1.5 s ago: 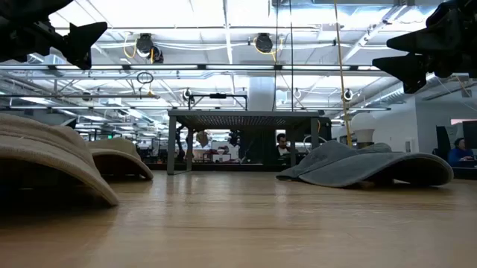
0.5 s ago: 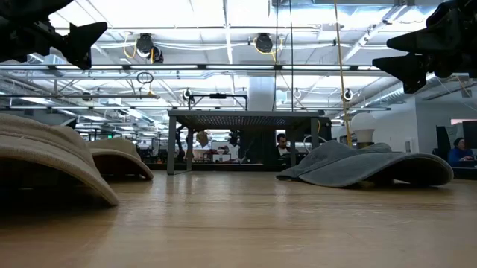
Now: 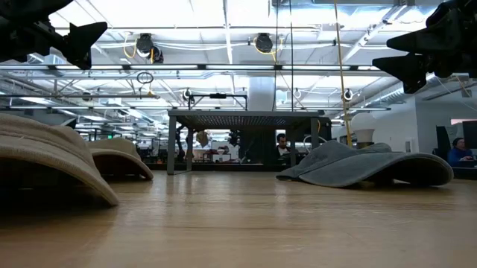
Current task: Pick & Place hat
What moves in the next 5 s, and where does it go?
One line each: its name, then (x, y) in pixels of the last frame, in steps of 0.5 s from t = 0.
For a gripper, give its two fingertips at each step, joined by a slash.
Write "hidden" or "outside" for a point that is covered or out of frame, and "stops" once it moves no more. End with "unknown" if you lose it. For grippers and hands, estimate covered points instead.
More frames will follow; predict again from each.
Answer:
robot's right gripper: (388, 62)/(374, 76) (388, 62)/(374, 76) (377, 49)/(371, 63) (360, 7)/(364, 18) outside outside outside outside outside outside/(408, 13) (452, 37)/(414, 59)

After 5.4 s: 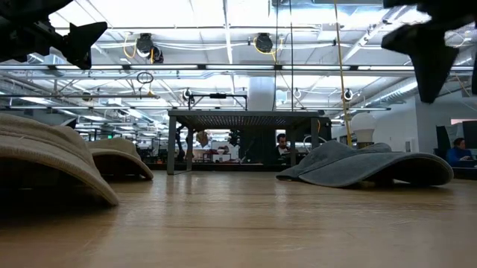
gray baseball cap: (365, 164) (365, 164) (362, 164) (360, 164) (356, 161) (351, 147) (339, 99) (312, 42) (275, 0) (257, 0) (247, 0)
robot's left gripper: (106, 24)/outside (106, 24)/outside (106, 24)/outside (106, 24)/outside (106, 24)/outside (106, 24)/outside (106, 24)/outside (106, 24)/outside (106, 24)/outside (107, 23)/(77, 0) (114, 29)/outside
robot's right gripper: (476, 98)/(430, 104) (443, 145)/(409, 133) (413, 159)/(387, 137) (403, 165)/(381, 141) (384, 154)/(381, 150) (390, 125)/(389, 124) (378, 38)/(378, 38) outside outside outside outside

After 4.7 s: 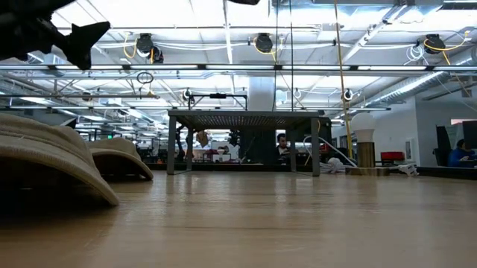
gray baseball cap: (250, 0) (245, 0) (241, 0) (237, 0) hidden hidden hidden hidden hidden hidden hidden
robot's left gripper: (109, 23)/outside (110, 15)/outside (106, 1)/outside outside outside outside outside outside outside outside outside

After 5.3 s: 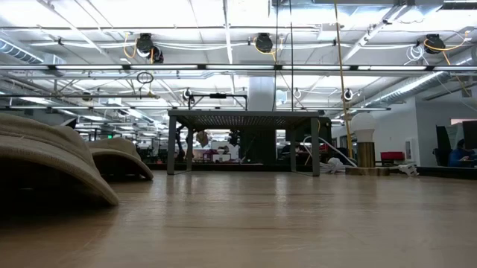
gray baseball cap: hidden hidden hidden hidden hidden hidden hidden hidden hidden (262, 62) (269, 89)
robot's right gripper: outside outside outside outside outside outside outside outside outside (298, 29)/(298, 29) (300, 72)/(300, 73)

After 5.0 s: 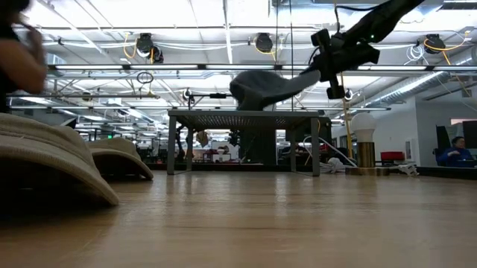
gray baseball cap: (269, 89) (275, 98) (273, 100) (274, 99) (272, 99) (275, 99) (272, 98) stops
robot's right gripper: (300, 72)/(300, 73) (302, 84)/(303, 84) (299, 90)/(303, 96) (301, 102)/(312, 111) (307, 109)/(318, 116) (302, 102)/(315, 110) (295, 95)/(310, 108) (302, 94)/(317, 104) (331, 73)/(347, 82) (373, 68)/(392, 74) (396, 55)/(419, 63)

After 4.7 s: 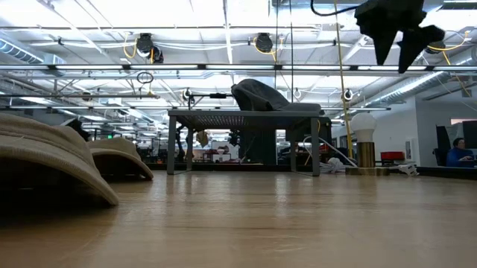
folded gray cloth: hidden hidden hidden hidden hidden hidden hidden (394, 61) (365, 46) (317, 21) (285, 5)
robot's right gripper: (380, 62)/(401, 69) (417, 47)/(442, 56) outside outside outside outside outside (433, 44)/(434, 44) (342, 23)/(342, 23) outside outside

